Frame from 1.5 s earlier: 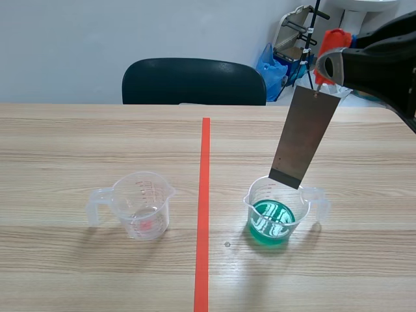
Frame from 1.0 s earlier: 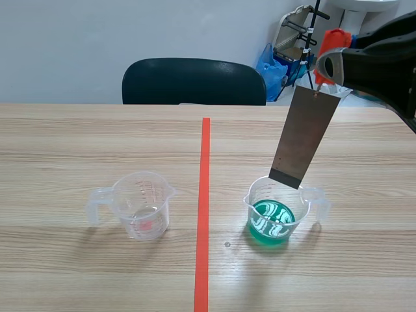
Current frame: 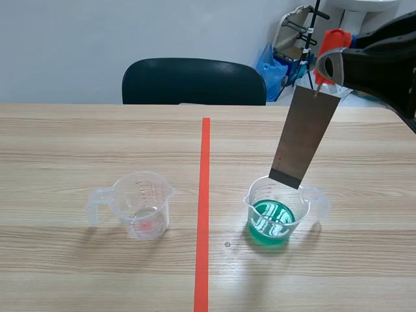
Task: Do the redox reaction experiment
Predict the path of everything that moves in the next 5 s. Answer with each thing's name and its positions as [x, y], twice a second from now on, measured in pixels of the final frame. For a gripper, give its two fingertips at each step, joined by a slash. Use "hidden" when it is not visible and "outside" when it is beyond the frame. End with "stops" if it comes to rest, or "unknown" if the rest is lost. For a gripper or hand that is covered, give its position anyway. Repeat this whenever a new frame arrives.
metal strip: [304, 135] [304, 136] [304, 136] [304, 142] [303, 150] [299, 163] [292, 180] [286, 193] [283, 194] stops
red alligator clip: [331, 57] [331, 57] [331, 58] [331, 69] [330, 81] [322, 100] [310, 123] [299, 142] [296, 145] stops
robot's right gripper: [330, 58]/[331, 58] [330, 58]/[331, 58] [330, 58]/[331, 58] [337, 68]/[337, 67] [327, 87]/[328, 86] [317, 104]/[317, 104] [307, 134]/[307, 133] [297, 144]/[298, 144] [296, 148]/[296, 148] stops

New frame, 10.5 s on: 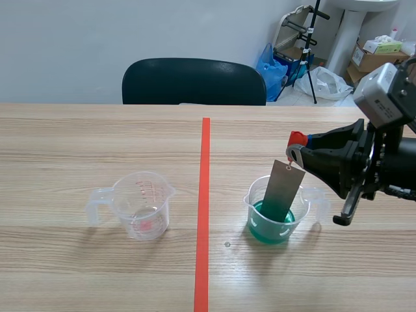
metal strip: [281, 194] [281, 194] [281, 194] [281, 194] [281, 194] [281, 194] [281, 194] [283, 186] [286, 175] [287, 168] [291, 160]
red alligator clip: [295, 146] [295, 146] [295, 146] [295, 146] [295, 146] [295, 146] [295, 146] [298, 135] [301, 122] [306, 108] [311, 91]
robot's right gripper: [295, 148]/[296, 147] [295, 148]/[296, 147] [295, 148]/[296, 147] [295, 148]/[296, 147] [295, 148]/[296, 147] [295, 148]/[296, 147] [295, 148]/[296, 147] [295, 148]/[296, 147] [294, 134]/[295, 134] [308, 110]/[308, 109] [311, 92]/[311, 92]

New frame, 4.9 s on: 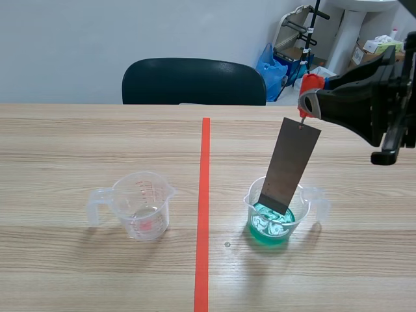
metal strip: [288, 164] [300, 146] [293, 137] [300, 121] [306, 115] stops
red alligator clip: [309, 96] [321, 72] [317, 55] [326, 36] [332, 28] stops
robot's right gripper: [309, 97]/[309, 96] [320, 75]/[320, 74] [314, 54]/[315, 54] [325, 36]/[326, 36] [331, 32]/[331, 31] stops

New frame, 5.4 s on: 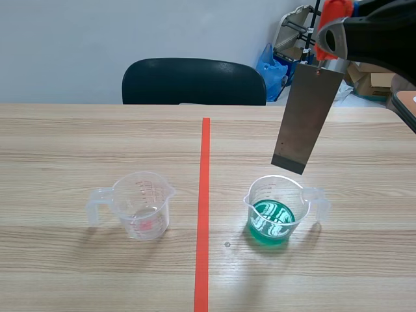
robot's left gripper: outside outside outside [8, 194]/[31, 245] [123, 180]/[124, 182] [194, 170]/[194, 170] [251, 157]/[251, 157] [266, 156]/[266, 156] [263, 160]/[263, 160] [174, 187]/[174, 187] [42, 220]/[42, 220]

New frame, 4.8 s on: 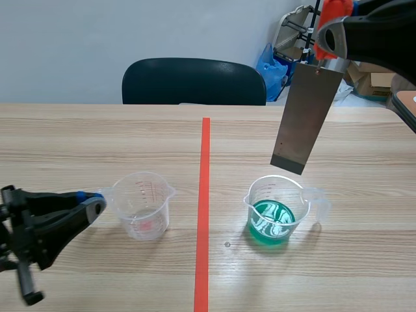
robot's left gripper: [95, 202]/[95, 202] outside outside outside stops

